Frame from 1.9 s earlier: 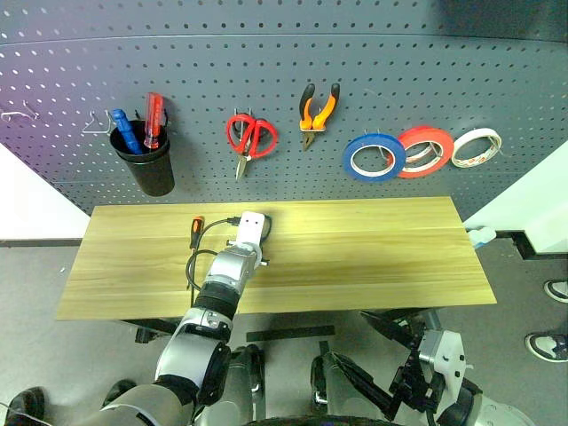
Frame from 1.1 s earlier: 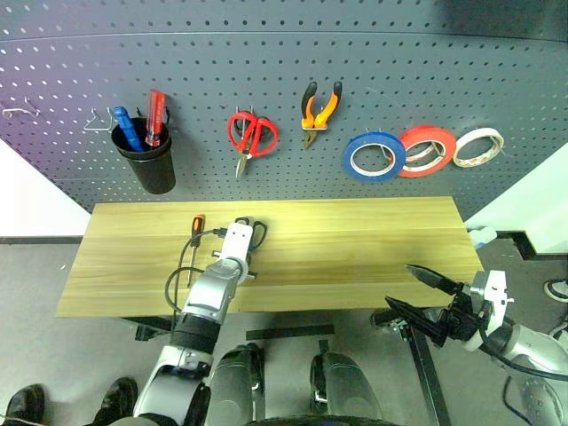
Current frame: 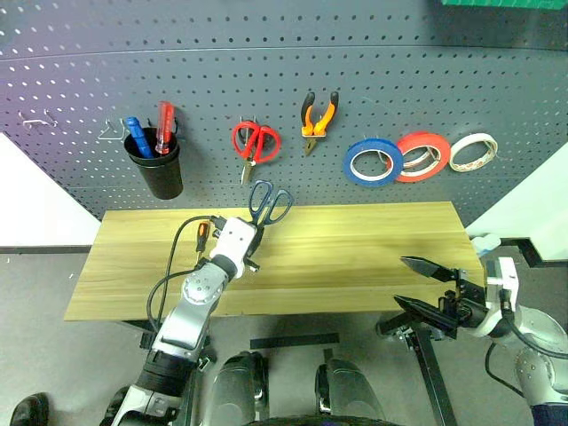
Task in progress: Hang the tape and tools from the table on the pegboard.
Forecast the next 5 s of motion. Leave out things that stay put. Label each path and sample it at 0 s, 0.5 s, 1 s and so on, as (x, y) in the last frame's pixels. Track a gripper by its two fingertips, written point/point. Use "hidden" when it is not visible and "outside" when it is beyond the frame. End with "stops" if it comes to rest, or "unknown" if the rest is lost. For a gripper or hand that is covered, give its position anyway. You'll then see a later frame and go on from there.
blue-handled scissors: (266, 211) (267, 210) (265, 199) (253, 181) (254, 171) (256, 172) (249, 167) (245, 167) (248, 163) (250, 153) (246, 145)
left gripper: (256, 222)/(264, 225) (257, 221)/(264, 225) (254, 209)/(262, 214) (242, 193)/(251, 198) (244, 183)/(253, 189) (247, 184)/(258, 189) (234, 187)/(258, 193) (214, 218)/(248, 227) (174, 232)/(212, 236) (164, 242)/(202, 246) (168, 244)/(204, 247)
right gripper: (394, 296)/(400, 258) (409, 291)/(412, 256) (401, 276)/(406, 244) (400, 272)/(407, 239) (402, 280)/(408, 245) (403, 286)/(409, 250) (403, 292)/(407, 254) (401, 291)/(404, 253) (395, 309)/(395, 267) (393, 325)/(393, 281) (393, 334)/(394, 288)

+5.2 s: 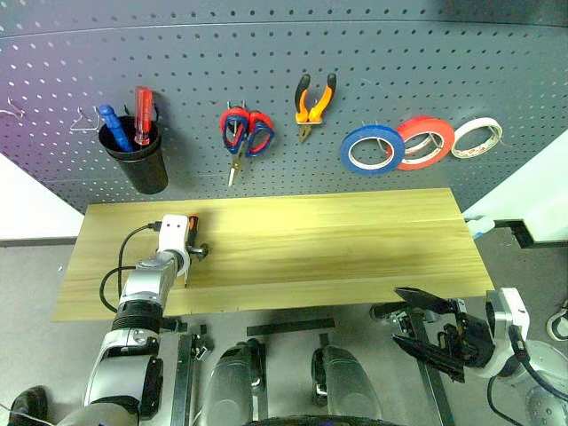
blue-handled scissors: (244, 142) (240, 140) (245, 140) (250, 141) (250, 160) (249, 168) stops
orange and black screwdriver: (190, 242) (190, 242) (193, 244) (198, 242) (205, 222) (186, 168) (164, 112) (152, 88) (153, 105) (148, 137) hidden
left gripper: (170, 242)/(206, 245) (185, 236)/(196, 237) (188, 240)/(199, 242) (195, 241)/(204, 243) (202, 221)/(213, 225) (178, 169)/(191, 173) (158, 112)/(172, 118) (148, 89)/(162, 95) (149, 107)/(162, 112) (136, 130)/(160, 137) (146, 131)/(178, 141)
right gripper: (392, 335)/(394, 289) (388, 330)/(391, 284) (382, 313)/(386, 269) (377, 295)/(382, 253) (387, 290)/(388, 253) (388, 279)/(392, 247) (383, 275)/(390, 244) (380, 278)/(387, 248) (383, 282)/(389, 251) (385, 284)/(392, 253) (388, 281)/(394, 249)

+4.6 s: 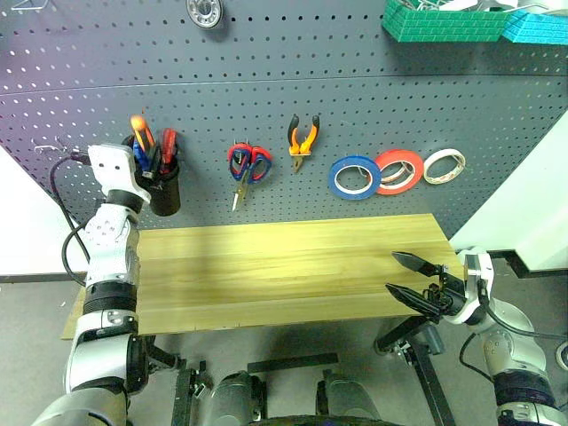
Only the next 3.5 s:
orange and black screwdriver: (146, 144) hidden hidden (168, 157) stops
left gripper: (132, 135)/(159, 142) (150, 130)/(183, 140) (167, 125)/(206, 139) (201, 146)/(240, 163) (219, 230)/(243, 245) (194, 238)/(225, 245) (177, 249)/(212, 254) (168, 258)/(207, 263)
right gripper: (385, 284)/(392, 253) (388, 280)/(394, 249) (391, 276)/(395, 244) (392, 265)/(396, 234) (376, 260)/(382, 231) (365, 255)/(384, 240) (379, 262)/(411, 255) (388, 264)/(429, 262)

